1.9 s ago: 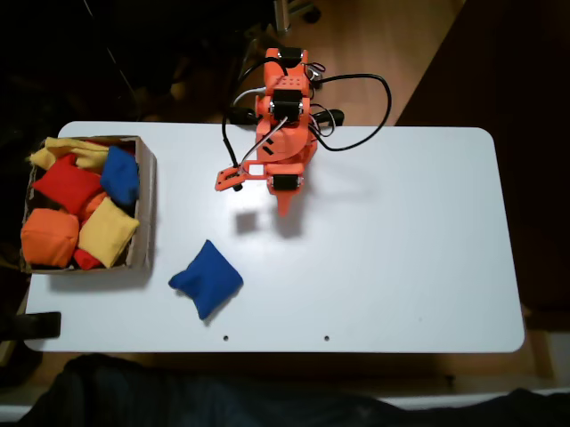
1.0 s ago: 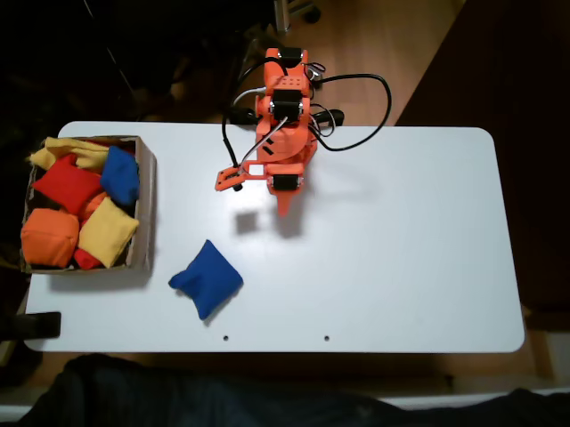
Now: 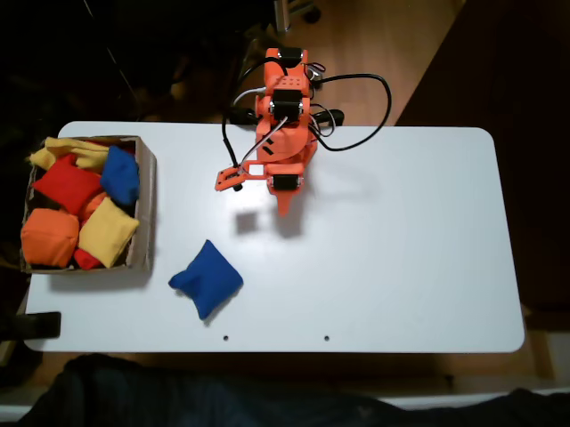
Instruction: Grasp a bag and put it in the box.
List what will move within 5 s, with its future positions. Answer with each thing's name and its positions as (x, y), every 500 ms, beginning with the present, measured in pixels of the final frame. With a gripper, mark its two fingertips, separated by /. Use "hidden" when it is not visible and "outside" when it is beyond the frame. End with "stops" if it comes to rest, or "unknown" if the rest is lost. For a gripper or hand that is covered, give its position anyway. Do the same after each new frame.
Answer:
gripper: (283, 216)/(283, 216) (283, 216)/(283, 216) (283, 216)/(283, 216) (282, 216)/(282, 216) (280, 216)/(280, 216) (273, 222)/(273, 222) (257, 230)/(257, 230) (234, 241)/(234, 241) (213, 256)/(213, 256) (203, 265)/(203, 265) (197, 269)/(199, 271)

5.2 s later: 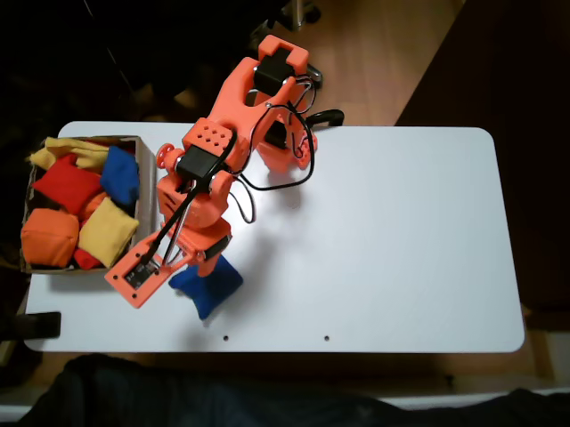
gripper: (194, 269)/(199, 273) (182, 272)/(208, 292) (180, 275)/(213, 300) (178, 274)/(219, 305) (176, 275)/(216, 306) (176, 274)/(217, 305) (178, 272)/(219, 303) (187, 266)/(228, 294) (189, 266)/(228, 293) (188, 261)/(225, 287) (193, 257)/(230, 283)

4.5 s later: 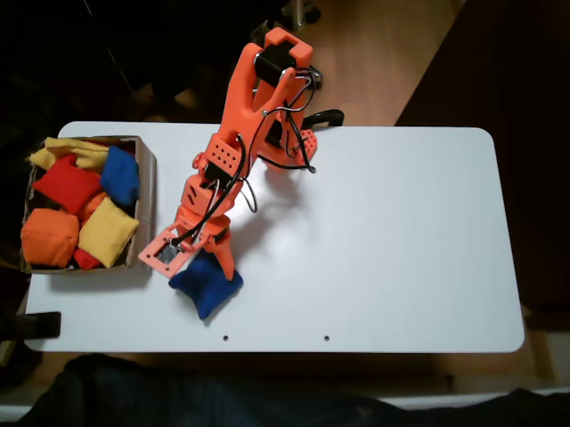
blue bean bag: (208, 279) (208, 279) (208, 279) (208, 279) (208, 280) (205, 280) (198, 278) (191, 278) (181, 281) (160, 278) (148, 267)
gripper: (188, 260)/(225, 287) (193, 258)/(230, 283) (194, 264)/(234, 291) (196, 269)/(237, 295) (200, 267)/(243, 290) (203, 271)/(232, 285) (201, 272)/(213, 278) (198, 274)/(204, 278) (187, 279)/(193, 283) (169, 278)/(176, 283) (154, 267)/(161, 273)

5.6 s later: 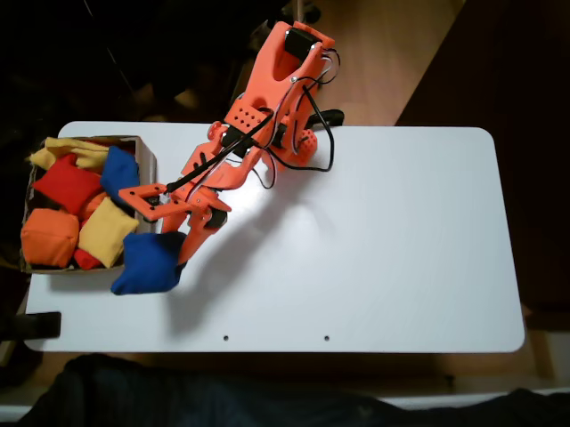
blue bean bag: (151, 263) (150, 258) (146, 250) (134, 239) (120, 230) (96, 221) (74, 210) (64, 199) (60, 193) (60, 192) (66, 194)
gripper: (160, 261)/(166, 267) (158, 257)/(164, 263) (158, 247)/(163, 253) (152, 237)/(157, 244) (138, 227)/(142, 234) (114, 218)/(117, 226) (89, 208)/(90, 216) (68, 196)/(68, 204) (66, 189)/(65, 197) (68, 189)/(67, 197) (68, 188)/(67, 210)

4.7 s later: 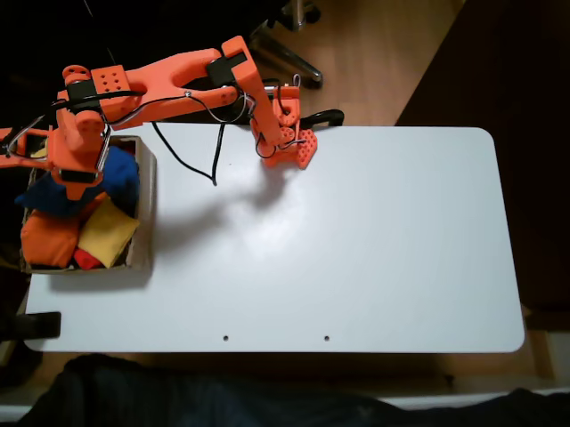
blue bean bag: (61, 192) (69, 196) (74, 198) stops
gripper: (68, 189)/(68, 197) (65, 188)/(63, 215) (71, 190)/(67, 231) (81, 201)/(78, 249) (98, 209)/(98, 257) (113, 225)/(119, 268) (150, 238)/(170, 268) (181, 250)/(184, 252) (227, 248)/(227, 246) (255, 245)/(255, 246) (272, 242)/(273, 248)

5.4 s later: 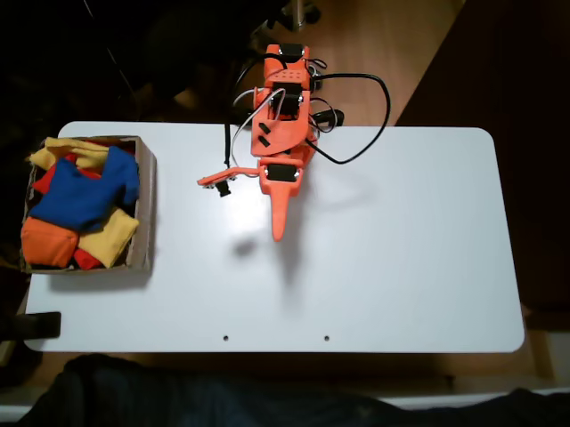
gripper: (277, 240)/(275, 249) (282, 240)/(280, 253) (286, 242)/(285, 262) (289, 243)/(289, 264) (290, 245)/(292, 259) (290, 243)/(291, 250) (291, 233)/(291, 233) (291, 222)/(291, 222) (290, 216)/(290, 216) stops

